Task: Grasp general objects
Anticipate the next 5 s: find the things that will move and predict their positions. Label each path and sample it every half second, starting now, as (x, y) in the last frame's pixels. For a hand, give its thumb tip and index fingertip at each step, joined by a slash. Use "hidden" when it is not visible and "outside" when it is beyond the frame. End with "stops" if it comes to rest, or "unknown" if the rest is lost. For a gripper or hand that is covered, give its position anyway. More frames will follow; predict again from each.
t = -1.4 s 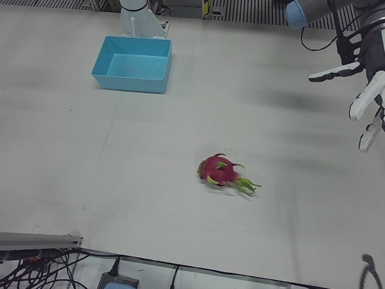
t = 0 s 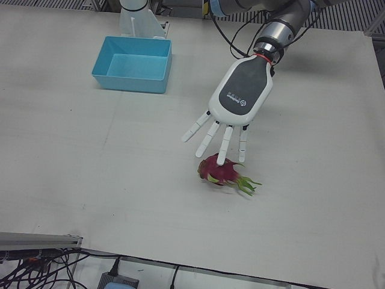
pink dragon fruit: (223, 172) (223, 172) (223, 172) (223, 172) (223, 172) (224, 172) (223, 171) (222, 170) (224, 167) (227, 163) (230, 159)
five-fingered robot hand: (226, 107)/(183, 140) (212, 123)/(175, 154) (205, 137)/(171, 168) (209, 147)/(179, 179) (213, 152)/(186, 185) (218, 156)/(194, 191) (220, 158)/(201, 191) (219, 156)/(207, 187) (215, 152)/(211, 182) (210, 148)/(214, 177) (205, 143)/(216, 173)

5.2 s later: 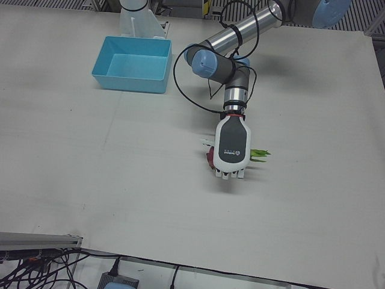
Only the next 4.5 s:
pink dragon fruit: (232, 157) (220, 134) (208, 111) (194, 87) (172, 60) (154, 46) (136, 31) (132, 36) (138, 54) (141, 65)
five-fingered robot hand: (202, 141)/(218, 170) (189, 109)/(201, 145) (176, 76)/(184, 120) (164, 44)/(166, 94) (157, 17)/(145, 66) (141, 14)/(129, 49) (124, 10)/(112, 33) (112, 14)/(98, 31) (104, 24)/(87, 39) (99, 30)/(81, 43)

